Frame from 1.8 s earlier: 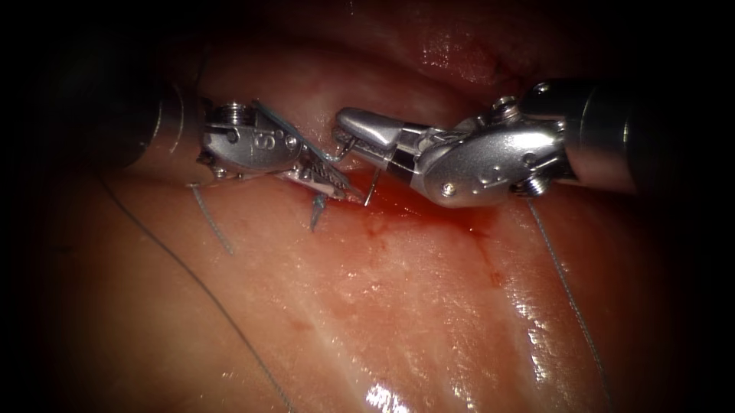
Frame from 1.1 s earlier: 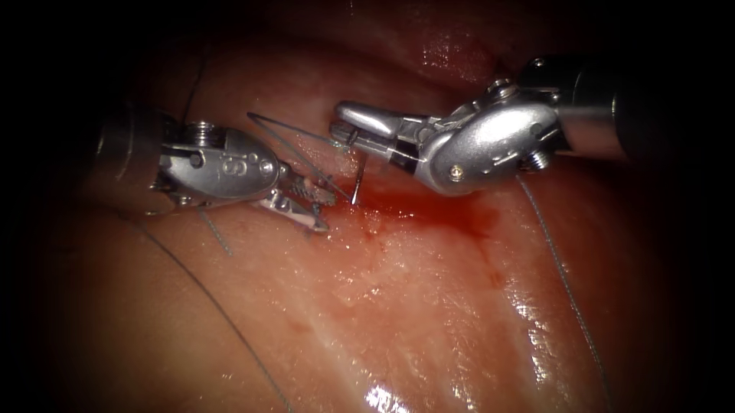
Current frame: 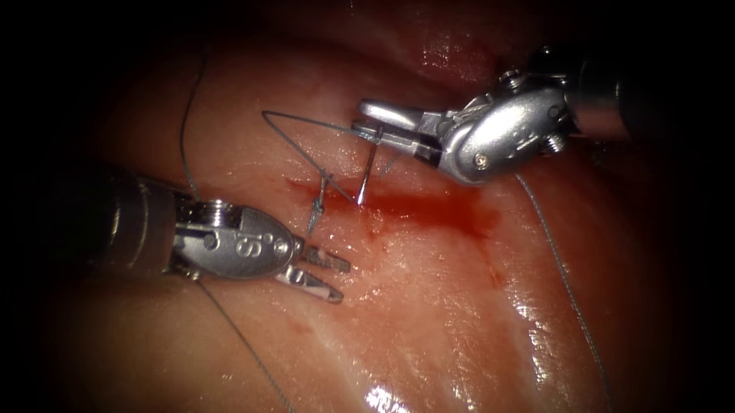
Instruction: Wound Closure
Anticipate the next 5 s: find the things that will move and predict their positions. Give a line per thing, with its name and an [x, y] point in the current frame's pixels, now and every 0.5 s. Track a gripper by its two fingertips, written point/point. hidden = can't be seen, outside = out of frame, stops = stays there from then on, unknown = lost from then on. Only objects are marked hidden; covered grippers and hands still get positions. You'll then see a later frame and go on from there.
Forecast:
curved suture needle: [370, 168] [376, 155] [374, 158] [373, 162] [370, 168] [361, 178] [357, 197] [348, 220] [347, 223] [356, 211] [351, 256]
left gripper: [349, 267]/[341, 299] [348, 273]/[340, 304] [342, 273]/[334, 303] [335, 273]/[327, 303] [334, 272]/[327, 303] [333, 271]/[325, 301] [328, 273]/[322, 302] [323, 267]/[316, 300] [321, 245]/[312, 301] [328, 223]/[316, 311] [352, 288]/[342, 348]
right gripper: [358, 106]/[353, 124] [376, 86]/[369, 107] [369, 92]/[363, 112] [362, 98]/[357, 117] [361, 104]/[357, 126] [359, 104]/[357, 123] [349, 134]/[348, 150] [338, 161]/[337, 197] [361, 166]/[359, 214] [423, 146]/[419, 196] [432, 167]/[429, 219]

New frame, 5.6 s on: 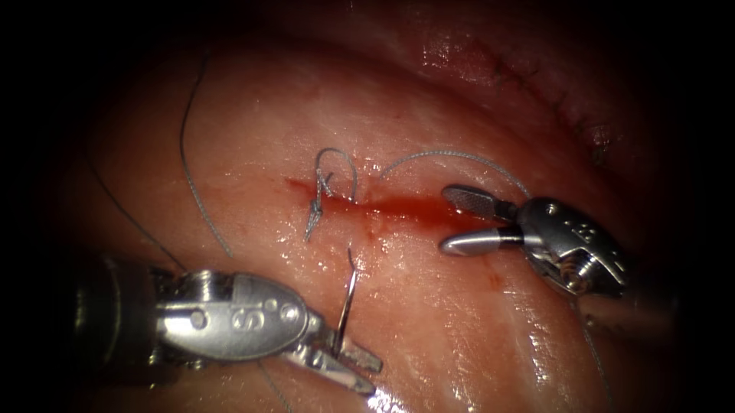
curved suture needle: [346, 310] [337, 168] [310, 83] [279, 11] [283, 18] [292, 96] [259, 39] hidden hidden [255, 67] [276, 203]
blue-gray suture thread: [349, 237] [349, 237] [337, 234] [322, 229] [323, 231] [338, 250] [307, 231] [294, 224] [292, 224] [294, 228] [328, 239]
left gripper: [381, 366]/[373, 391] [398, 217]/[391, 252] [360, 110]/[359, 145] [309, 13]/[315, 46] [314, 34]/[319, 66] [349, 122]/[350, 155] [254, 53]/[259, 87] outside [184, 3]/[191, 28] [223, 45]/[229, 73] [279, 221]/[280, 254]
right gripper: [443, 192]/[441, 245] [436, 201]/[432, 258] [397, 204]/[383, 265] [351, 205]/[323, 270] [356, 240]/[346, 261] outside [495, 391]/[473, 411] [438, 290]/[407, 347] [375, 216]/[340, 285] [353, 234]/[336, 268] [439, 327]/[433, 341]

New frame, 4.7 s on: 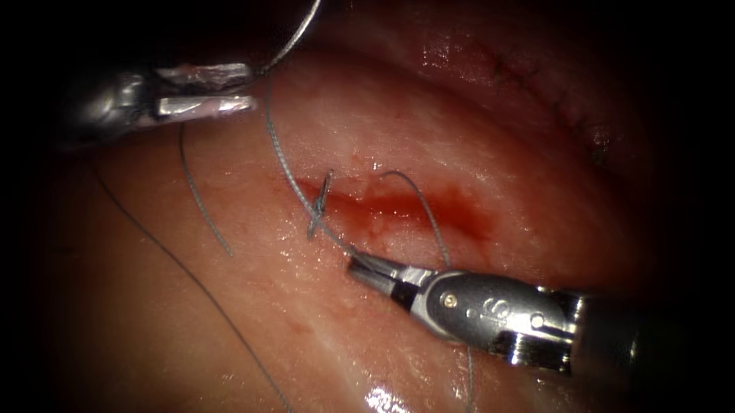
curved suture needle: [255, 67] [283, 230] [239, 227] [157, 163] hidden [105, 121] [142, 141] [175, 167] [208, 194] [181, 184] [139, 160]
blue-gray suture thread: [295, 231] [334, 242] [331, 243] [290, 242] [243, 250] [243, 250] [243, 249] [254, 246] [264, 242] [278, 232] [288, 223]
left gripper: [249, 72]/[254, 103] [284, 250]/[285, 282] [225, 254]/[226, 287] [125, 197]/[126, 232] outside outside [108, 172]/[112, 203] [148, 197]/[151, 229] [187, 223]/[190, 256] [153, 214]/[156, 248] [103, 192]/[106, 226]
right gripper: [354, 256]/[348, 270] [439, 327]/[433, 341] outside [553, 340]/[535, 379] [528, 221]/[489, 307] [454, 138]/[418, 218] [377, 193]/[352, 258] [377, 237]/[362, 279] [378, 282]/[372, 301] outside outside

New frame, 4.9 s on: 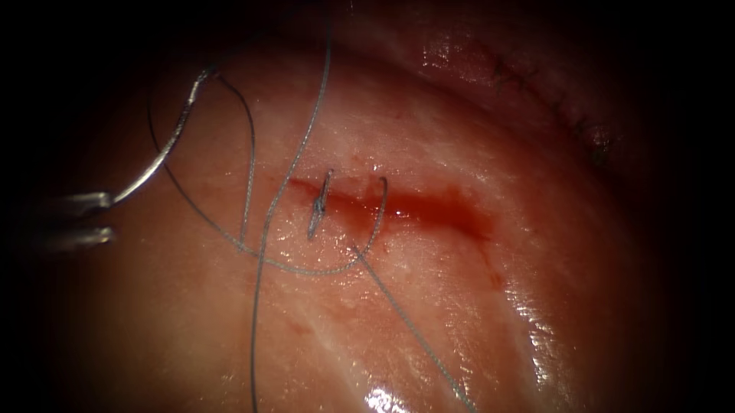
curved suture needle: [147, 168] [106, 132] [92, 117] [121, 125] [124, 125] [124, 125] [124, 125] [129, 127] [147, 139] [164, 151] [168, 153]
blue-gray suture thread: [289, 224] [284, 221] [281, 220] [286, 220] [288, 221] [292, 220] [298, 225] [315, 238] [350, 230] [362, 213] [365, 208]
left gripper: [110, 200]/[114, 234] [73, 159]/[77, 193] [61, 142]/[64, 176] [83, 153]/[86, 186] [86, 155]/[90, 188] [86, 155]/[90, 188] [86, 155]/[90, 188] [91, 158]/[95, 190] [110, 169]/[114, 201] [131, 181]/[134, 213] [136, 183]/[139, 214]
right gripper: outside [673, 368]/[650, 411] [658, 283]/[635, 363] [435, 188]/[411, 265] [385, 212]/[366, 280] [370, 231]/[356, 279] [376, 254]/[371, 267] outside outside [635, 298]/[608, 377] outside

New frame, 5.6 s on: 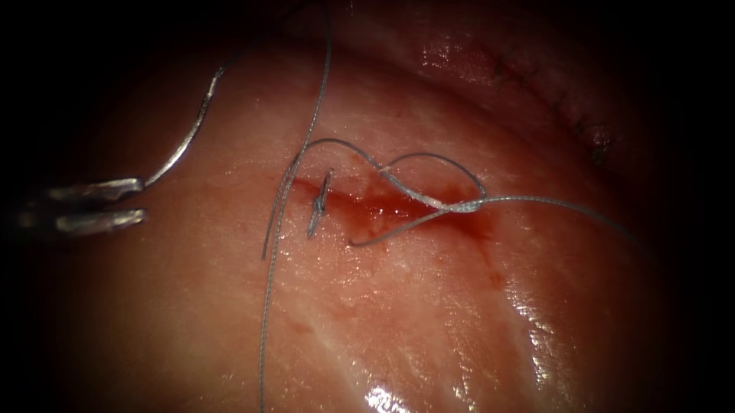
curved suture needle: [173, 156] [170, 155] [168, 155] [167, 157] [170, 162] [165, 165] [145, 157] [145, 157] [145, 156] [148, 155] [154, 155]
blue-gray suture thread: [369, 203] [369, 203] [369, 203] [369, 203] [369, 203] [370, 207] [372, 222] [387, 241] [404, 248] [413, 250] [413, 250]
left gripper: [142, 185]/[146, 216] [138, 182]/[142, 213] [136, 182]/[140, 213] [133, 186]/[138, 217] [136, 190]/[139, 221] [130, 192]/[133, 223] [107, 186]/[109, 218] [107, 186]/[109, 218] [107, 185]/[110, 217] [111, 184]/[114, 216] [117, 185]/[119, 216]
right gripper: outside [450, 139]/[426, 248] [348, 220]/[340, 301] [355, 202]/[357, 273] [352, 217]/[361, 273] [405, 263]/[408, 277] [486, 315]/[490, 328] [513, 328]/[516, 342] [577, 326]/[567, 380] [621, 322]/[602, 406] outside

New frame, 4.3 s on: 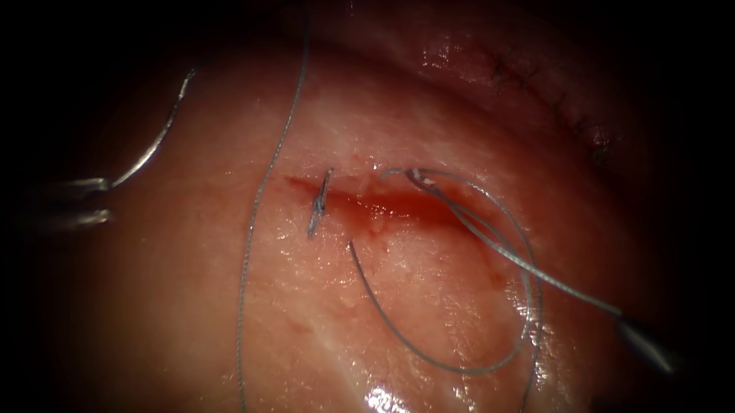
curved suture needle: [145, 155] [154, 155] [154, 155] [156, 157] [156, 158] [160, 161] [160, 161] [150, 158] [150, 157] [156, 159] [161, 161]
blue-gray suture thread: [413, 250] [413, 250] [413, 250] [413, 250] [413, 243] [377, 233] [360, 217] [349, 212] [344, 210] [374, 222] [407, 229]
left gripper: [107, 184]/[110, 216] [117, 185]/[119, 216] [117, 186]/[119, 217] [119, 187]/[122, 218] [119, 187]/[122, 219] [123, 190]/[125, 221] [124, 190]/[126, 221] [113, 186]/[115, 217] [113, 184]/[115, 215] [120, 187]/[123, 217] [124, 189]/[127, 219]
right gripper: [621, 322]/[602, 406] outside [617, 190]/[590, 291] [532, 294]/[524, 369] [585, 263]/[580, 281] [511, 313]/[506, 329] [442, 231]/[436, 248] [395, 147]/[365, 220] [321, 93]/[283, 187] [417, 113]/[383, 212] [501, 135]/[470, 237]

